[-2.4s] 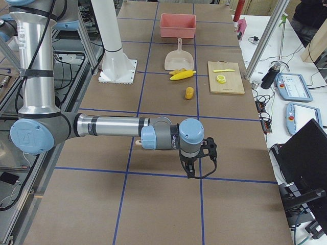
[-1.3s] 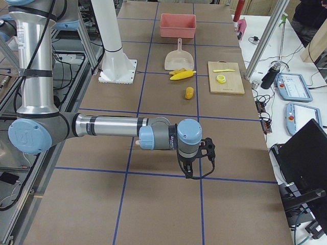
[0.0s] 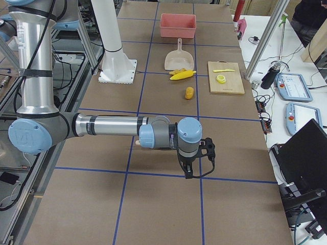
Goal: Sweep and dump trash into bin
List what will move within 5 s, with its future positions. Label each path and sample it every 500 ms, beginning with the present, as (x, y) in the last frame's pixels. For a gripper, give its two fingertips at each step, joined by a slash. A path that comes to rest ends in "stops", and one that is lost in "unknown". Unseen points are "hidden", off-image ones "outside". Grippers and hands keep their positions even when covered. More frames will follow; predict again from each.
beige hand brush with black bristles: (161, 144) (161, 144) (161, 144) (161, 144) (161, 144) (161, 144) (161, 144) (161, 144) (161, 144) (161, 143) (169, 134)
robot's left gripper: outside/(187, 1) outside/(187, 1) outside/(186, 2) outside/(186, 2) outside/(187, 3) (194, 3)/(190, 8) (193, 21)/(183, 24) (189, 33)/(178, 34) (187, 37)/(177, 37) (188, 45)/(178, 45) (188, 49)/(177, 49)
robot's right gripper: (185, 156)/(187, 174) (185, 152)/(188, 170) (180, 139)/(182, 156) (168, 129)/(170, 145) (155, 132)/(157, 147) (151, 136)/(153, 150) (150, 136)/(151, 150) (148, 138)/(149, 152) (149, 140)/(150, 152) (150, 144)/(150, 148) (154, 135)/(155, 139)

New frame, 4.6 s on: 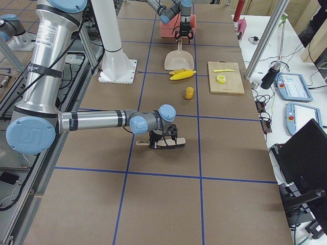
beige hand brush with black bristles: (161, 143) (170, 132) (179, 120) (186, 110) (187, 105) (188, 101) (184, 97) (181, 93) (180, 87) (179, 80) (175, 73)
yellow toy corn cob: (183, 75) hidden hidden hidden hidden (183, 75) (183, 75) (183, 75) (183, 74) (183, 73) (181, 67)
tan toy ginger root: (177, 71) hidden hidden hidden hidden hidden hidden (177, 71) hidden hidden (176, 64)
orange-yellow toy potato: (190, 93) (190, 93) (190, 93) (190, 93) (190, 93) (190, 92) (190, 91) (190, 88) (189, 82) (188, 75) (185, 68)
robot's right gripper: (150, 143)/(150, 147) (156, 133)/(156, 137) (166, 122)/(166, 126) (174, 113)/(175, 116) (174, 109)/(175, 111) (178, 102)/(179, 105) (175, 100)/(176, 102) (170, 94)/(171, 96) (169, 87)/(170, 89) (168, 80)/(169, 83) (165, 73)/(165, 76)

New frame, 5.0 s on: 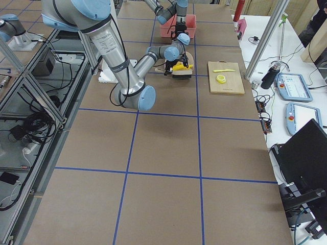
beige hand brush with black bristles: (175, 73) (175, 68) (175, 63) (184, 58) (193, 55) (192, 74) (190, 93) (188, 112) (176, 124) (174, 124) (172, 125)
beige dustpan: (179, 58) (179, 58) (179, 58) (179, 58) (180, 57) (183, 47) (186, 37) (190, 26) (192, 9) (186, 8) (181, 7)
yellow toy corn cob: (181, 67) (179, 65) (177, 64) (176, 63) (176, 61) (179, 51) (183, 40) (187, 29) (190, 11) (185, 10) (179, 10)
tan toy ginger root: (176, 64) (174, 64) (171, 63) (170, 62) (171, 61) (174, 51) (177, 41) (181, 30) (184, 12) (179, 11) (174, 11)
orange-yellow toy potato: (185, 68) (184, 66) (184, 64) (184, 63) (185, 62) (188, 51) (191, 40) (194, 28) (196, 9) (190, 9) (185, 8)
robot's left gripper: (183, 48)/(174, 47) (180, 49)/(176, 48) (178, 48)/(178, 48) (178, 48)/(178, 48) (178, 48)/(178, 48) (178, 48)/(178, 48) (180, 42)/(180, 42) (181, 19)/(181, 19) (178, 4)/(177, 4) (168, 1)/(168, 1) outside
robot's right gripper: (165, 73)/(165, 76) (164, 66)/(164, 69) (165, 60)/(165, 63) (169, 56)/(169, 59) (184, 52)/(184, 55) (209, 66)/(209, 69) (202, 93)/(202, 96) (175, 111)/(174, 114) (164, 121)/(163, 125) (159, 125)/(159, 129) (159, 126)/(159, 129)

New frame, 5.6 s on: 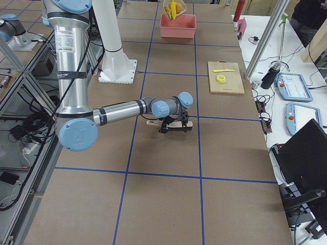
beige dustpan: (174, 6) (175, 5) (176, 5) (177, 4) (177, 20) (177, 38) (177, 53) (175, 55) (174, 58) stops
yellow toy corn cob: (173, 9) (178, 15) (183, 20) (187, 26) stops
tan toy ginger root: (168, 11) (170, 16) (172, 22) (174, 27) stops
robot's left gripper: outside outside outside outside (174, 2)/(173, 2) (178, 25)/(177, 25) (180, 43)/(180, 43) (178, 46)/(178, 46) (176, 47)/(176, 47) (180, 46)/(170, 45) (187, 43)/(177, 44)
robot's right gripper: (160, 120)/(160, 131) (171, 116)/(171, 129) (190, 126)/(190, 140) (192, 143)/(190, 158) (185, 154)/(182, 172) (194, 157)/(190, 176) stops

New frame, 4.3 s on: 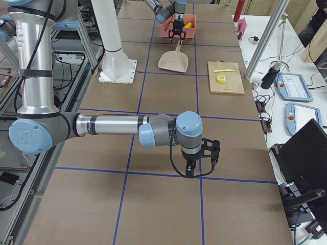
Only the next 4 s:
robot's left gripper: (178, 47)/(173, 47) (182, 45)/(172, 45) (193, 32)/(186, 36) (192, 9)/(189, 13) (184, 2)/(183, 6) (178, 1)/(178, 5) outside/(177, 3) stops

